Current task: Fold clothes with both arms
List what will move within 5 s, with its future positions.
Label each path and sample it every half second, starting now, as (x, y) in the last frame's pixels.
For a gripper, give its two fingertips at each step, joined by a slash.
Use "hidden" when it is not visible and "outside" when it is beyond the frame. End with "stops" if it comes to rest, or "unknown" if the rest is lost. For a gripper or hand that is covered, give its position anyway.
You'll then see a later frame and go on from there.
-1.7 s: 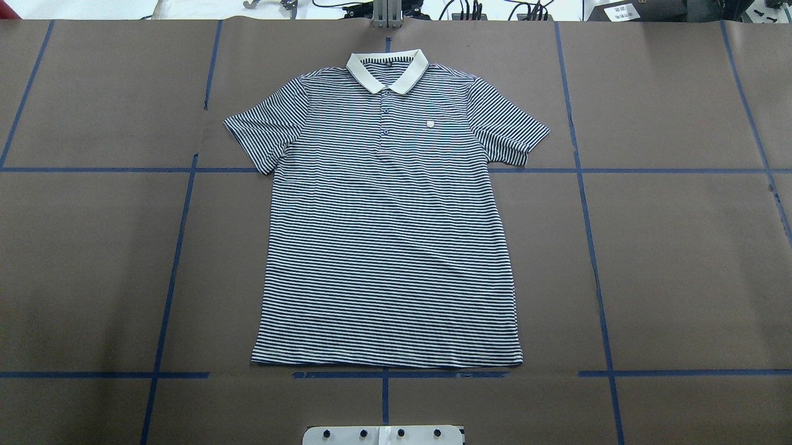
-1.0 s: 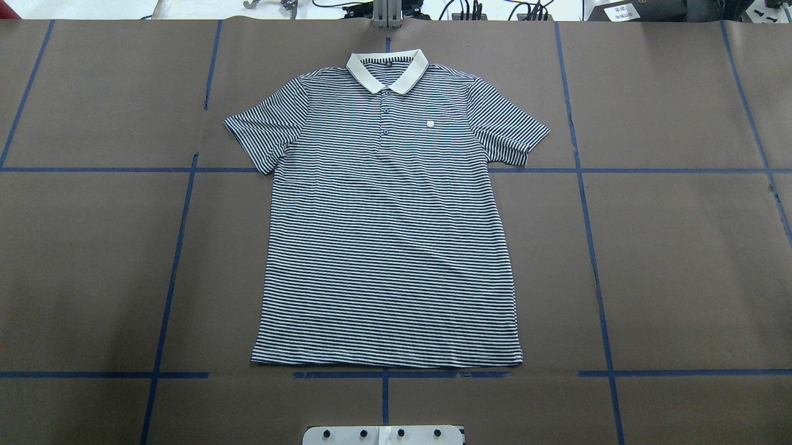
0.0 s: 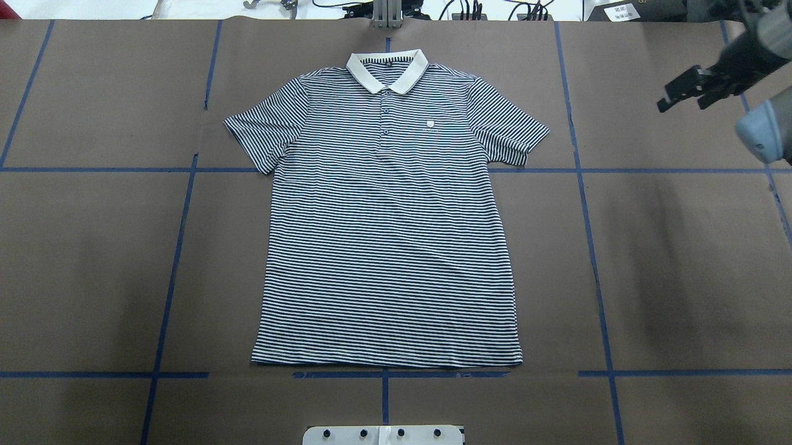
robot's right gripper: (652, 109)/(690, 106) (548, 128)/(587, 126) (527, 131)/(566, 129) (525, 132)/(563, 129) (527, 134)/(556, 132) (533, 132)/(544, 131) (521, 118)/(522, 118) (472, 123)/(473, 123) (440, 116)/(441, 117) (430, 104)/(432, 104) (415, 102)/(440, 103)

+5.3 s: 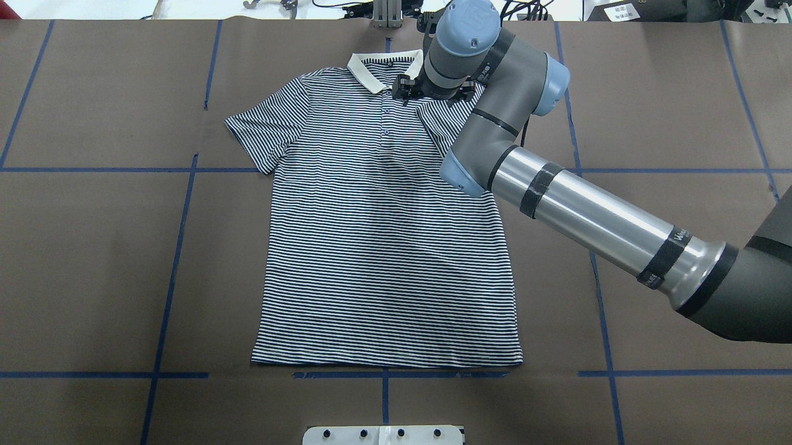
robot's left gripper: outside (20, 92)/(68, 87) (167, 126)/(210, 112) (201, 125)/(242, 112) (213, 129)/(252, 117) (215, 128)/(250, 118) (224, 124)/(250, 117) (240, 118)/(241, 118) (255, 106)/(256, 105) (302, 114)/(302, 113) (332, 107)/(333, 107)
robot's right gripper: (408, 104)/(447, 105) (459, 139)/(506, 134) (524, 168)/(573, 154) (528, 177)/(577, 166) stops

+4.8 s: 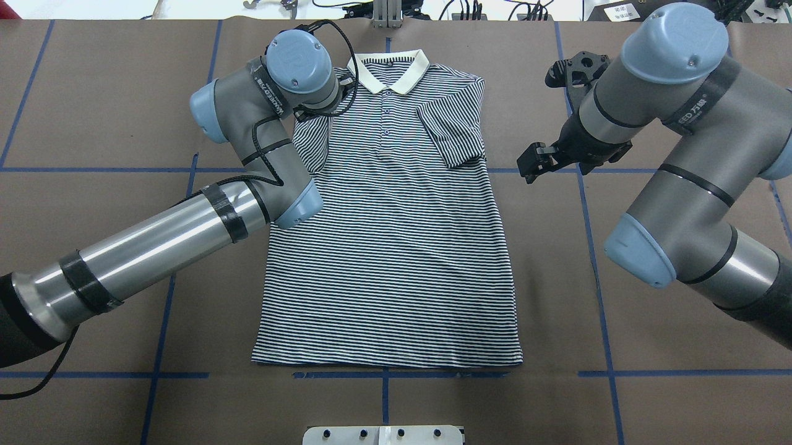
robot's left gripper: (328, 108)/(329, 108) (335, 109)/(346, 103) (327, 120)/(363, 102) (269, 145)/(315, 134) (241, 164)/(290, 154) (242, 169)/(291, 160) (244, 171)/(293, 162) (246, 170)/(295, 161) (247, 171)/(296, 162) (247, 175)/(296, 166) (248, 273)/(295, 256)
robot's right gripper: (528, 179)/(578, 171) (529, 180)/(578, 172) (527, 182)/(576, 175) (483, 232)/(532, 236) (470, 308)/(519, 314) (487, 329)/(535, 335) (489, 345)/(538, 350) (492, 352)/(531, 356) (505, 356)/(513, 357) (504, 354)/(505, 354) (491, 347)/(492, 347)

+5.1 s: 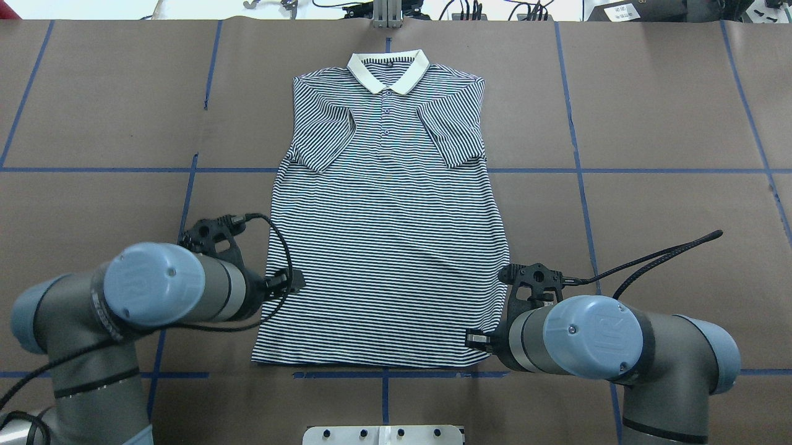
striped polo shirt: (387, 219) (387, 219) (387, 219) (387, 219) (387, 219) (387, 219) (387, 219) (390, 271) (387, 286) (390, 237) (388, 219)
robot's left gripper: (248, 303)/(295, 285) (243, 366)/(289, 345) (238, 368)/(283, 347) (240, 363)/(279, 344) (257, 357)/(271, 350) (266, 353)/(267, 352) (272, 355)/(273, 355) (267, 411)/(268, 410) (270, 427)/(271, 426) (273, 324)/(274, 323) (265, 248)/(266, 247)
robot's right gripper: (488, 345)/(489, 345) (482, 340)/(483, 340) (482, 339)/(484, 339) (484, 337)/(485, 338) (486, 335)/(487, 335) (485, 335)/(487, 335) (507, 348)/(508, 349) (522, 401)/(524, 401) (522, 383)/(524, 383) (512, 283)/(514, 283) (506, 206)/(507, 206)

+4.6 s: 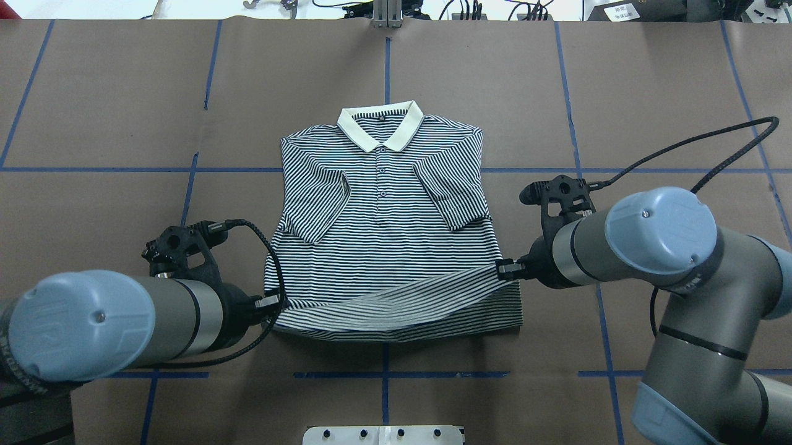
striped polo shirt: (390, 231) (388, 218) (386, 204) (384, 192) (380, 188) stops
robot's left gripper: (270, 312)/(272, 312) (266, 239)/(267, 238) (254, 182)/(256, 182) (253, 153)/(254, 153) (254, 134)/(255, 134) (248, 126)/(249, 125) (256, 124)/(257, 124) (265, 126)/(266, 126) (258, 134)/(281, 124) (251, 140)/(293, 121) (255, 140)/(297, 120)
robot's right gripper: (511, 271)/(513, 271) (503, 198)/(504, 198) (494, 156)/(495, 156) (498, 129)/(500, 129) (486, 115)/(487, 115) (484, 112)/(485, 112) (487, 110)/(488, 110) (479, 111)/(480, 111) (470, 117)/(491, 117) (465, 153)/(507, 156) (473, 217)/(515, 221)

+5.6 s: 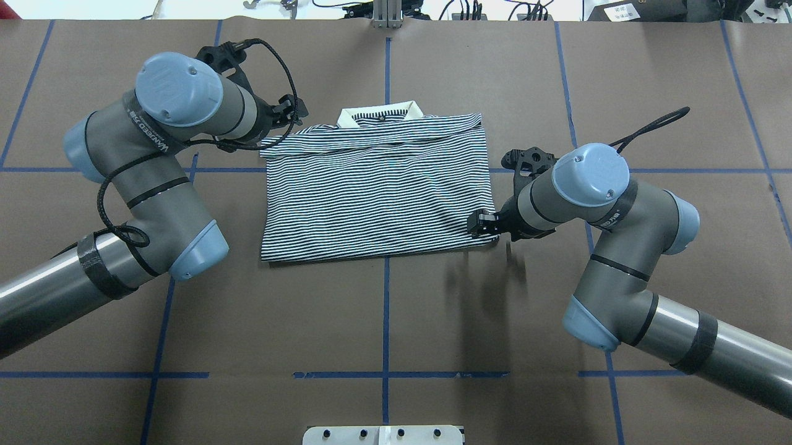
striped polo shirt: (380, 187) (380, 187) (380, 188) (381, 189) (405, 222) (446, 280) (475, 320) stops
robot's left gripper: (255, 141)/(297, 121) (255, 142)/(296, 121) (253, 142)/(295, 122) (254, 142)/(295, 122) (255, 143)/(296, 123) (254, 148)/(296, 127) (264, 163)/(307, 144) (291, 239)/(334, 216) (313, 313)/(351, 288) (318, 328)/(352, 305) (329, 312)/(338, 306)
robot's right gripper: (474, 233)/(511, 236) (481, 229)/(509, 232) (491, 231)/(494, 232) (493, 234)/(493, 234) (529, 296)/(529, 296) (567, 413)/(567, 413) outside (514, 378)/(564, 378) (507, 340)/(556, 343) stops

